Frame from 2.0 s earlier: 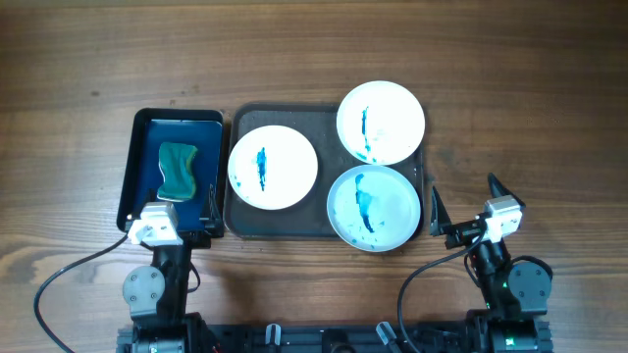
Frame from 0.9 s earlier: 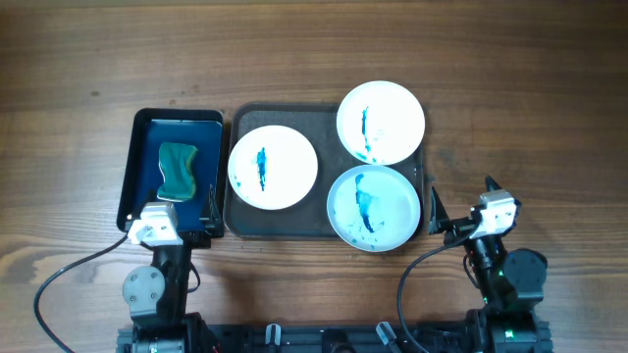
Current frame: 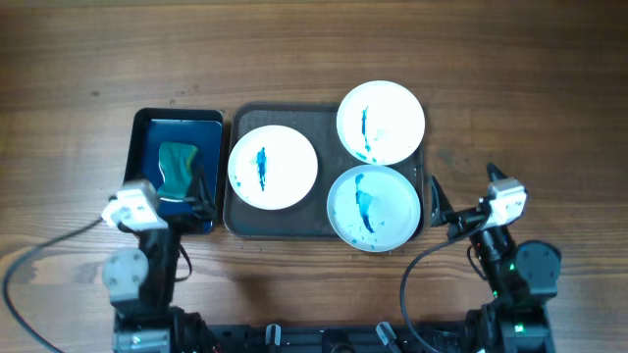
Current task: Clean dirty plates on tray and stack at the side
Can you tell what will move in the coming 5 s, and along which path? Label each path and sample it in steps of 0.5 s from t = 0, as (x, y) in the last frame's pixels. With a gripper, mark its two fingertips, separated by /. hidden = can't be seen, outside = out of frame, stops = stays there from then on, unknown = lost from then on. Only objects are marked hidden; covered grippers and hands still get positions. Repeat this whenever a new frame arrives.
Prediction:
robot's left gripper: (144, 173)/(196, 166) (145, 100)/(195, 85) (172, 107)/(215, 90) (151, 135)/(193, 113) (148, 138)/(191, 116) (151, 136)/(194, 114) (149, 127)/(191, 105) (150, 127)/(191, 106) (150, 162)/(192, 141) (164, 186)/(195, 172) (166, 174)/(191, 167)
robot's right gripper: (433, 176)/(486, 162) (413, 124)/(456, 109) (366, 128)/(397, 124) (309, 148)/(328, 147) (311, 157)/(321, 158) (312, 142)/(326, 139) (311, 147)/(322, 143) (312, 159)/(313, 158) stops

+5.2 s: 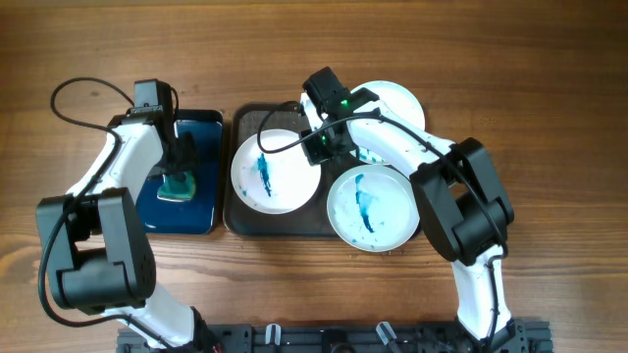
green sponge: (178, 173) (185, 162) (192, 152) (238, 157) (287, 166) (290, 168) (289, 171) (300, 169) (291, 183) (283, 185) (284, 172)
white plate with blue stain: (276, 172) (281, 169) (286, 167) (290, 160) (292, 159) (290, 161) (289, 161) (292, 160) (287, 167) (286, 164) (289, 157)
robot's left gripper: (165, 169)/(190, 163) (172, 173)/(187, 171) (181, 166)/(181, 166) (256, 134)/(256, 134) (280, 158)/(280, 158) (292, 156)/(292, 156) (280, 164)/(280, 163) (311, 148)/(311, 148) (289, 171)/(289, 171) (269, 177)/(269, 177) (282, 152)/(282, 152)
robot's right gripper: (314, 156)/(315, 155) (314, 155)/(315, 155) (317, 157)/(318, 157) (329, 148)/(329, 147) (329, 148)/(330, 148) (330, 150)/(330, 149) (327, 152)/(327, 152) (333, 148)/(334, 148) (326, 153)/(326, 152) stops

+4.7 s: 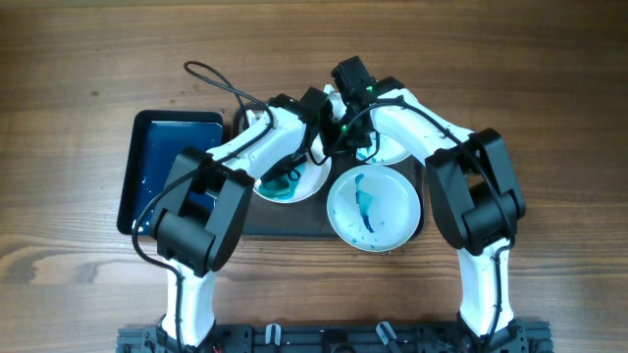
green sponge: (278, 183) (288, 164) (286, 162) (296, 164) (252, 158) (226, 122) (195, 103) (191, 106) (191, 106) (201, 109) (209, 106)
white plate with blue stain: (286, 161) (292, 155) (293, 156) (291, 156) (286, 158) (290, 161) (298, 150) (306, 103) (302, 94) (295, 131) (492, 85)
robot's left gripper: (265, 169)/(265, 169) (291, 146)/(291, 146) (288, 146)/(288, 146) (306, 153)/(306, 153) (262, 157)/(262, 157) (271, 133)/(271, 133) (186, 90)/(186, 90) (185, 92)/(185, 92) (185, 93)/(185, 93) (197, 95)/(197, 95) (205, 91)/(205, 91)
robot's right gripper: (326, 152)/(326, 152) (331, 149)/(332, 148) (332, 148)/(332, 148) (331, 148)/(331, 148) (326, 150)/(326, 150) (329, 150)/(329, 150) (337, 135)/(337, 135) (339, 95)/(339, 95) (336, 88)/(336, 88) (352, 108)/(352, 108) (533, 127)/(533, 127)

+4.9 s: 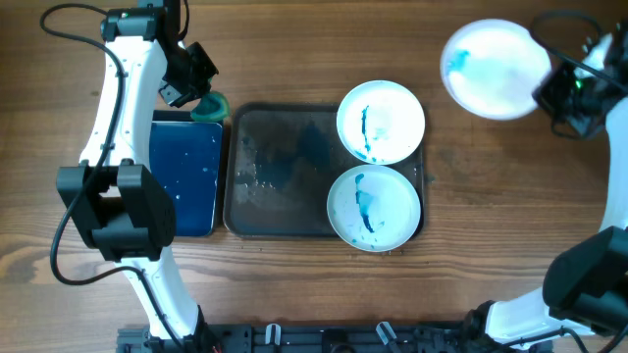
green sponge: (209, 107) (210, 104) (219, 103) (228, 103) (230, 103) (230, 103) (229, 109) (238, 128) (254, 155) (270, 181) (282, 177)
white plate with blue stain: (496, 70) (478, 146) stops
white plate with blue stain: (381, 123) (381, 123) (381, 123) (381, 123) (381, 123) (356, 123) (311, 149) (292, 164) (290, 166) (289, 168) (294, 163)
robot's left gripper: (205, 93)/(205, 93) (205, 90)/(205, 89) (205, 90)/(205, 89) (225, 88)/(225, 88) (226, 87)/(226, 87) (226, 87)/(226, 87) (225, 92)/(225, 92) (253, 131)/(254, 130) (274, 162)/(275, 162) (265, 172)/(265, 172) (304, 162)/(304, 162)
robot's right gripper: (536, 99)/(536, 99) (514, 172)/(514, 172) (489, 133)/(506, 143) (410, 103)/(426, 103) (418, 114)/(426, 113) (408, 118)/(408, 118) (339, 140)/(340, 140) (328, 152)/(328, 152) (327, 152)/(328, 152) (326, 150)/(326, 150) (341, 140)/(341, 140)

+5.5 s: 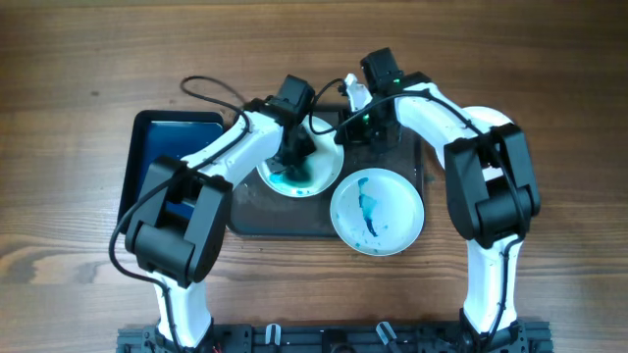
green sponge: (296, 170) (287, 158) (280, 155) (263, 144) (236, 118) (233, 114) stops
white plate with blue stain: (299, 156) (298, 150) (297, 150) (297, 150) (312, 140) (341, 103) (362, 65) (352, 93) (418, 118) (481, 136) (480, 146)
robot's left gripper: (300, 160)/(300, 160) (279, 147)/(280, 147) (318, 155)/(318, 155) (260, 139)/(260, 139) (228, 99)/(228, 99) stops
robot's right gripper: (336, 141)/(337, 141) (337, 141)/(337, 141) (336, 142)/(336, 142) (336, 144)/(337, 144) (342, 147)/(343, 147) (380, 89)/(380, 89) (397, 62)/(398, 62) (387, 84)/(388, 84) (496, 99)/(496, 100) (517, 165)/(518, 166) (465, 127)/(485, 137)

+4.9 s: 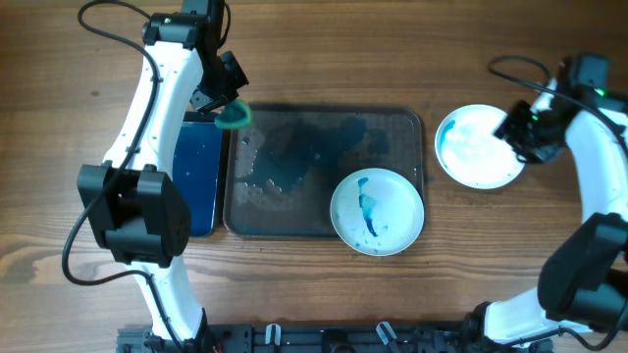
green sponge: (233, 115) (233, 117) (233, 117) (233, 117) (233, 117) (234, 118) (239, 116) (266, 137) (293, 160) (320, 181) (305, 181)
pale blue stained plate: (377, 212) (377, 212) (377, 212) (377, 212) (353, 193) (324, 169) (318, 164) (314, 164) stops
robot's left gripper: (228, 99)/(228, 99) (228, 101)/(228, 101) (228, 101)/(228, 101) (228, 101)/(228, 101) (228, 101)/(228, 101) (229, 102)/(229, 102) (234, 101)/(234, 101) (263, 110)/(263, 110) (293, 158)/(293, 158) (329, 171)/(329, 171) (282, 161)/(282, 161)
robot's right gripper: (493, 134)/(511, 147) (413, 168)/(430, 172) (415, 203)/(430, 206) (414, 205)/(423, 207) (404, 193)/(404, 193) (359, 164)/(360, 164) (358, 158)/(374, 156) (351, 159)/(351, 159) stops

